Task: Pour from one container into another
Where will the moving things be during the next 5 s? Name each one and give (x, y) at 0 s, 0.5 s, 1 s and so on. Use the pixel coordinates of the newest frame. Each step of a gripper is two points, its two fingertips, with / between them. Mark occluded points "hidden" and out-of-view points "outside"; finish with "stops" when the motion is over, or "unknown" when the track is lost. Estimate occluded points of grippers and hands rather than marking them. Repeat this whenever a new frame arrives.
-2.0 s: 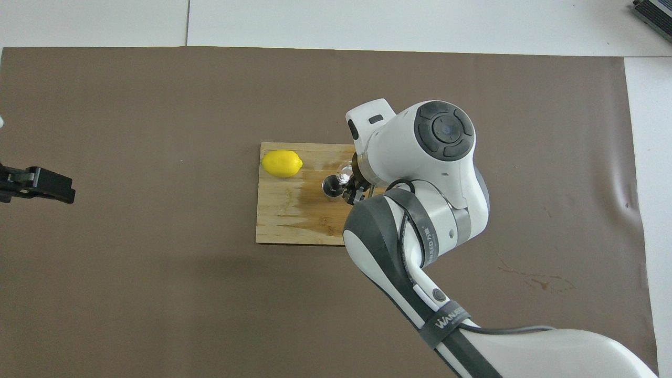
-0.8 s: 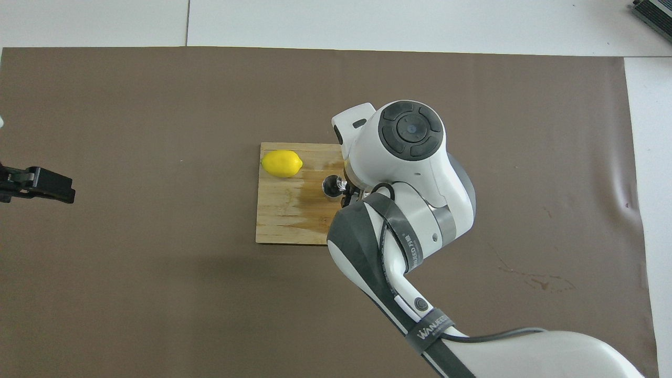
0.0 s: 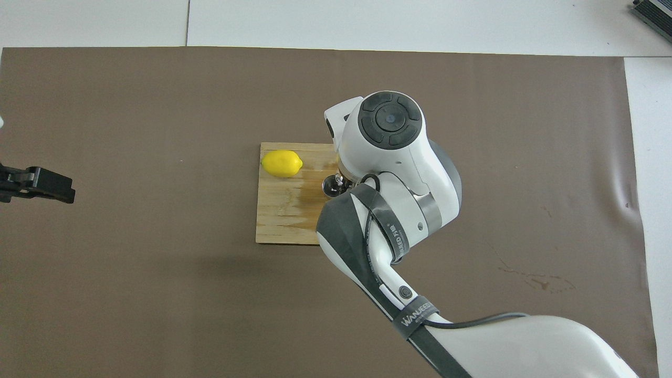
small clear glass: (341, 182) (341, 183) (340, 183) hidden hidden hidden (357, 171) (416, 144) (492, 146) (535, 177) (533, 184)
robot's right gripper: (355, 165)/(347, 186) (356, 171)/(349, 192) (356, 172)/(349, 193) (353, 174)/(347, 195) (356, 174)/(349, 195) (355, 172)/(349, 194) (359, 157)/(352, 179) (418, 137)/(411, 159) (492, 134)/(487, 155) (533, 167)/(532, 187) (525, 174)/(524, 193)

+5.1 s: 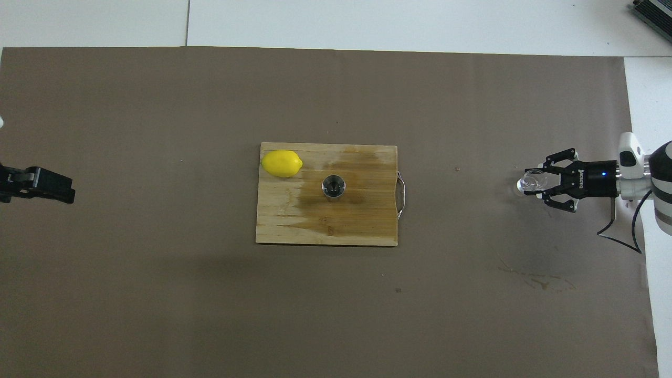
robot's right gripper: (525, 172)/(525, 191) (524, 167)/(524, 186) (525, 167)/(525, 186) (525, 165)/(525, 183) (523, 165)/(522, 183) (529, 155)/(527, 191) (547, 132)/(540, 166) (549, 130)/(528, 147) (600, 142)/(559, 145) (644, 159)/(593, 155) outside/(614, 174)

